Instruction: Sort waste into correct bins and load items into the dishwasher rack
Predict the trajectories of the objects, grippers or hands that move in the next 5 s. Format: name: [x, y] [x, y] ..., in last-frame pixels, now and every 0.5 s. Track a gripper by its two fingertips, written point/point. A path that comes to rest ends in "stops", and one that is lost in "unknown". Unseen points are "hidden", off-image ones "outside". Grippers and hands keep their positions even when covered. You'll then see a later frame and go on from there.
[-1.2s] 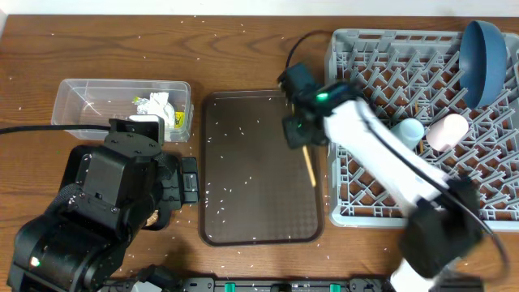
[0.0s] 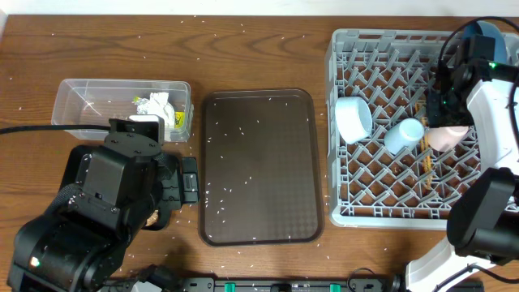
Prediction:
robot's left gripper: [140, 161]/[195, 162] [140, 161]/[195, 162] [140, 161]/[195, 162] [140, 161]/[195, 162] [140, 161]/[195, 162] [140, 161]/[195, 162] [140, 161]/[195, 162] [140, 161]/[195, 162] [118, 152]/[174, 146] [82, 171]/[131, 151] [100, 178]/[143, 163]
robot's right gripper: [432, 120]/[452, 119] [369, 103]/[413, 93] [366, 150]/[415, 125] [397, 170]/[459, 144] [367, 196]/[414, 177] [355, 182]/[397, 165] [353, 177]/[396, 161] stops

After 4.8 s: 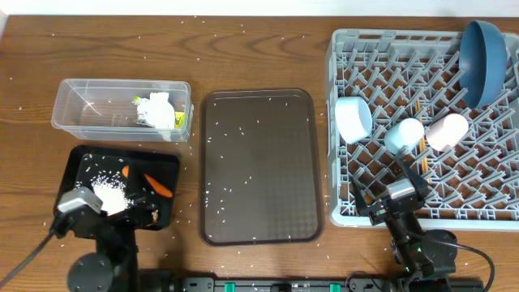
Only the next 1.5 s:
robot's left gripper: [91, 179]/[136, 162] [113, 173]/[153, 159] [124, 173]/[162, 160] [124, 173]/[162, 160]

